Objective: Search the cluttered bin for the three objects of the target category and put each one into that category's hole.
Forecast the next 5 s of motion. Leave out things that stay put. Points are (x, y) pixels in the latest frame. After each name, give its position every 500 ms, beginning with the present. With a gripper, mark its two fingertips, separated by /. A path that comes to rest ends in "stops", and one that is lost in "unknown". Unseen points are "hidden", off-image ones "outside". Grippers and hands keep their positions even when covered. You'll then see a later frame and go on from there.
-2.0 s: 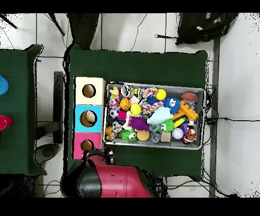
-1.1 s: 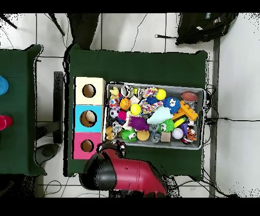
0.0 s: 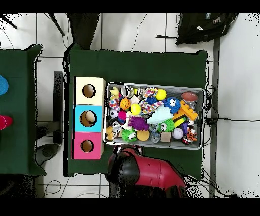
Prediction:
gripper: (127, 145)/(136, 145) (128, 148)/(136, 148) (131, 151)/(140, 151) (137, 152)/(145, 152) (138, 147)/(146, 146) (140, 144)/(148, 143) (146, 141)/(154, 140) (152, 136)/(160, 136) (153, 135)/(161, 134) (154, 134)/(162, 134) (158, 133)/(166, 132)

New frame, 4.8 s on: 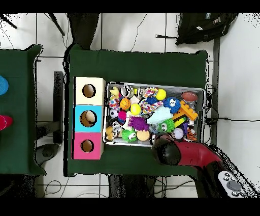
gripper: (156, 133)/(164, 133) (159, 133)/(167, 133) (159, 134)/(167, 134) (159, 135)/(167, 134) (161, 137)/(169, 136) (161, 137)/(169, 136) (161, 134)/(169, 133) (157, 131)/(164, 129) (147, 126)/(154, 124) (149, 126)/(157, 124) (153, 126)/(161, 125)

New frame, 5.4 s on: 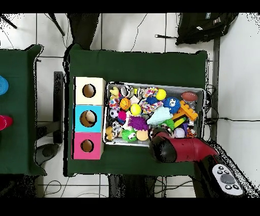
gripper: (155, 127)/(163, 126) (157, 129)/(165, 127) (157, 132)/(165, 130) (159, 136)/(166, 133) (161, 138)/(169, 136) (164, 139)/(171, 137) (164, 139)/(171, 137) (164, 137)/(171, 136) (163, 137)/(170, 135) stops

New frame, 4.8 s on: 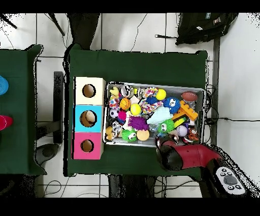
wooden cylinder: (143, 135) (143, 135) (139, 135) stops
gripper: (163, 136)/(169, 134) (161, 137)/(168, 135) (155, 137)/(161, 135) (155, 136)/(161, 134) (154, 133)/(161, 130) (155, 133)/(160, 131) (155, 132)/(158, 131) (154, 133)/(154, 133) (153, 135)/(153, 135) stops

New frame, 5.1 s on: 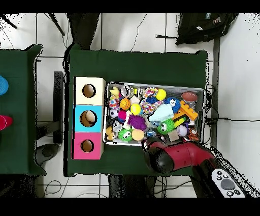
gripper: (152, 136)/(152, 136) (150, 130)/(150, 130) (147, 125)/(147, 125) (148, 122)/(148, 122) (145, 122)/(153, 120) (144, 123)/(152, 120) (144, 128)/(151, 125) (149, 131)/(156, 129) (149, 135)/(156, 132) (142, 134)/(149, 130) (136, 131)/(143, 127)

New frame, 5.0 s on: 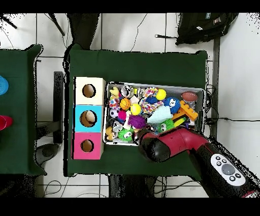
pink plastic cup: (4, 123) (4, 123) (4, 122) (4, 124) (4, 126) (4, 127) (4, 126) (4, 122) (7, 120) (9, 118) (9, 119)
gripper: (136, 131)/(143, 127) (134, 128)/(140, 123) (135, 127)/(141, 121) (136, 127)/(141, 121) (136, 128)/(141, 122) (138, 128)/(143, 122) (144, 125)/(149, 119) (147, 124)/(152, 118) (145, 126)/(150, 120) (143, 128)/(147, 122) (147, 126)/(152, 119)

